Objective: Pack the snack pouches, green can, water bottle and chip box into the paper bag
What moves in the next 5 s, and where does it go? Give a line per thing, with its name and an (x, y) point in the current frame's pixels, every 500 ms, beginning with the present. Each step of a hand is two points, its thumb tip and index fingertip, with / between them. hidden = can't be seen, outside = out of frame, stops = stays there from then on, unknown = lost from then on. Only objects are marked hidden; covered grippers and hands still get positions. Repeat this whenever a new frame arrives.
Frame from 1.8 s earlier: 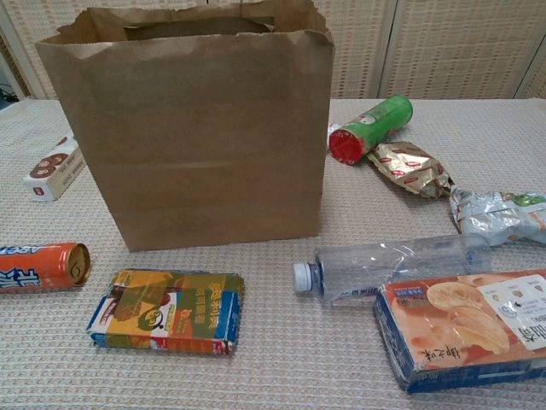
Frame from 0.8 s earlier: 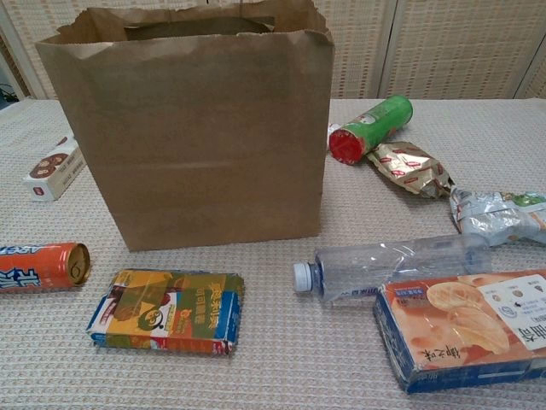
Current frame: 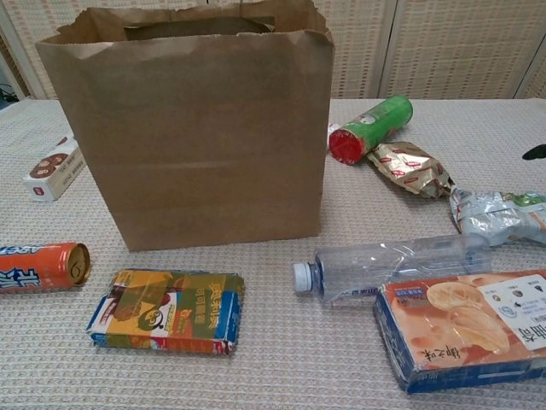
silver snack pouch: (505, 217) (512, 215) (528, 162) hidden hidden (344, 2) (267, 5) (237, 5) hidden hidden hidden
five-fingered robot hand: (544, 214)/(524, 157) (525, 226)/(512, 185) outside outside outside outside outside outside (227, 24)/(209, 0) (388, 13)/(397, 0) (442, 103)/(449, 42)

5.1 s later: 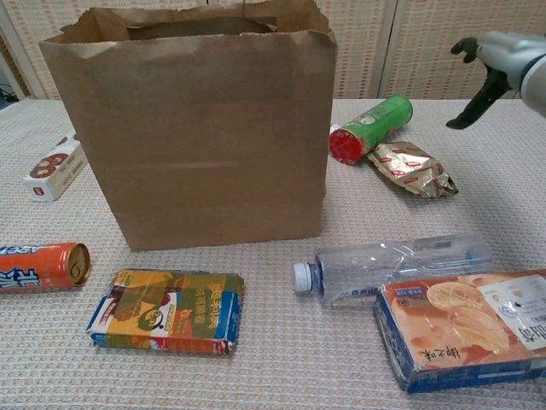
gold snack pouch: (413, 170) (413, 170) (413, 170) (409, 170) (403, 166) (400, 159) (418, 104) (447, 27) hidden (264, 10) (249, 21)
five-fingered robot hand: (447, 126)/(452, 52) (418, 173)/(422, 103) (409, 176)/(417, 112) (401, 191)/(409, 130) (406, 202)/(417, 149) (408, 182)/(413, 143) (425, 118)/(434, 84) (450, 39)/(467, 0) outside outside (280, 33)/(275, 3)

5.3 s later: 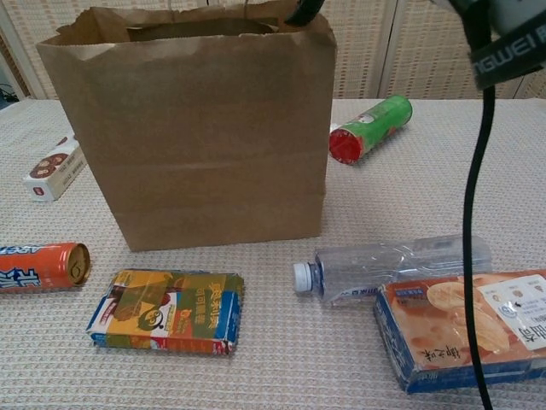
five-fingered robot hand: (287, 22)/(282, 0) (430, 9)/(435, 0) (442, 81)/(428, 44) (406, 113)/(386, 89) (375, 129)/(357, 106) (358, 139)/(339, 116) (359, 142)/(339, 122) (397, 132)/(372, 116) (413, 120)/(387, 103) (364, 127)/(342, 108) (342, 141)/(323, 121)

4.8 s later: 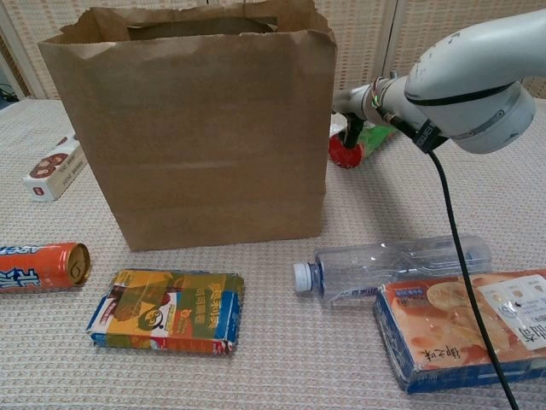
green can with red lid: (369, 132) (369, 133) (377, 140) (404, 155) (397, 153) (394, 152) (394, 152) (393, 153) (389, 155) (438, 83) hidden
five-fingered robot hand: (342, 135)/(322, 114) (343, 149)/(325, 131) (359, 159)/(337, 142) (418, 169)/(383, 153) (432, 153)/(384, 118) (444, 145)/(389, 89) (419, 161)/(365, 112) (402, 176)/(353, 135) (379, 179)/(345, 145) (417, 114)/(393, 65) outside

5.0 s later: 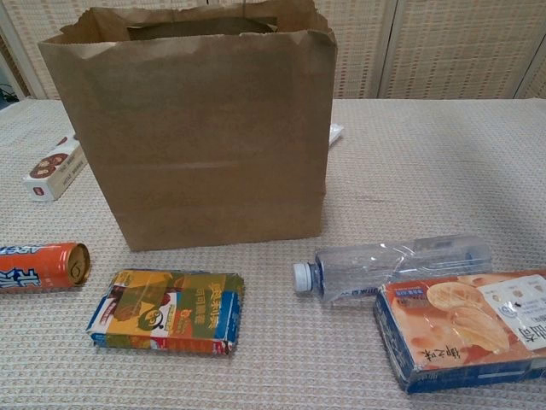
green can with red lid: hidden hidden hidden (243, 13) (259, 84) hidden hidden hidden hidden hidden hidden
clear plastic water bottle: (396, 268) (396, 268) (396, 268) (396, 268) (396, 268) (396, 268) (396, 268) (396, 268) (391, 268) (374, 262) (381, 270)
orange and blue chip box: (472, 330) (472, 330) (472, 330) (472, 330) (472, 330) (472, 330) (472, 330) (472, 330) (472, 331) (473, 335) (478, 345)
five-fingered robot hand: outside outside outside outside (239, 0)/(256, 0) outside (498, 118)/(462, 60) (452, 234)/(403, 153) (419, 271)/(372, 192) (406, 276)/(364, 215) (398, 289)/(381, 258)

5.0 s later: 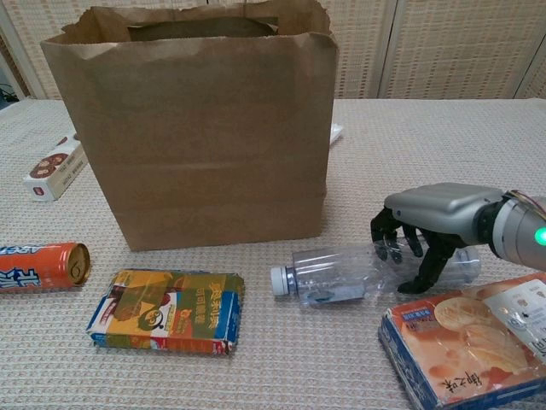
clear plastic water bottle: (381, 270) (459, 173) (502, 10) hidden (290, 2) (224, 4) hidden hidden hidden hidden hidden
five-fingered robot hand: (398, 289)/(381, 258) (469, 203)/(451, 173) (520, 29)/(512, 0) outside outside (242, 26)/(230, 0) (307, 0)/(299, 0) (478, 75)/(447, 13) (544, 286)/(440, 186) (544, 389)/(415, 274) (543, 405)/(404, 300)

